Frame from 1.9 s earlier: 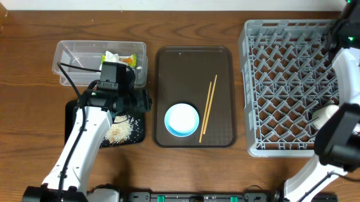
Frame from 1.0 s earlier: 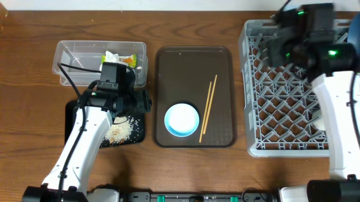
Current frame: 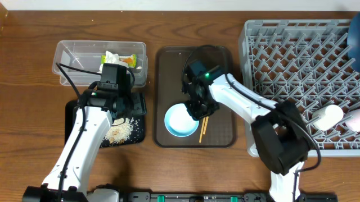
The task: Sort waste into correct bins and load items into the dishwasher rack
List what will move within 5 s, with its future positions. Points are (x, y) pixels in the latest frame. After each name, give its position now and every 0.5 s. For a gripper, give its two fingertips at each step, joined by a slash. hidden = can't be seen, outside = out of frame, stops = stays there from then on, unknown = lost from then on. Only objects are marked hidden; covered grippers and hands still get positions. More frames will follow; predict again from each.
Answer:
light blue bowl: (182, 120) (204, 93) (272, 24) (332, 16) (333, 45) (318, 58) hidden hidden (303, 65) stops
robot's right gripper: (194, 118)/(197, 117) (215, 87)/(215, 87) (311, 18)/(311, 18) (350, 33)/(350, 33) (344, 47)/(344, 47) (326, 57)/(327, 57) (288, 49)/(316, 44) (221, 75)/(240, 69) (208, 103)/(222, 102) (207, 105)/(220, 105) (209, 109)/(221, 110)

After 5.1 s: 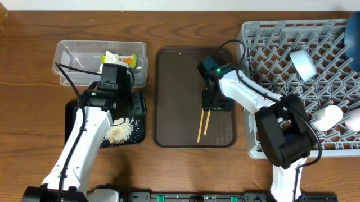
wooden chopstick: (210, 105) (217, 106) (241, 78) (260, 92) (257, 103) stops
wooden chopstick: (202, 112) (204, 112) (204, 112) (204, 112) (204, 112) (204, 112) (204, 112) (207, 113) (226, 81) (256, 90) (257, 105)
robot's right gripper: (209, 109)/(221, 110) (217, 109)/(217, 109) (250, 80)/(250, 80) (259, 100)/(259, 100) (252, 87)/(261, 86) (216, 91)/(227, 89) (203, 113)/(213, 112) (207, 115)/(207, 115) (229, 83)/(229, 83) (262, 93)/(262, 93) (256, 100)/(262, 100)

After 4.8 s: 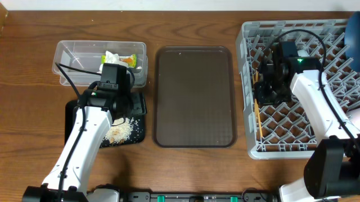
robot's left gripper: (127, 109)/(144, 105) (127, 106)/(144, 102) (128, 112)/(146, 110) (117, 127)/(141, 126) (108, 127)/(135, 128) stops
robot's right gripper: (258, 102)/(261, 102) (253, 92)/(266, 92) (258, 76)/(285, 77) (266, 95)/(294, 97) (272, 118)/(304, 119) (269, 129)/(301, 131) (270, 122)/(304, 119) (263, 116)/(296, 111) (265, 115)/(297, 114) stops

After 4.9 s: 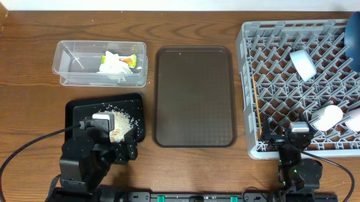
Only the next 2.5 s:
robot's left gripper: (108, 128)/(136, 129) (107, 121)/(135, 124) (111, 113)/(138, 117) stops

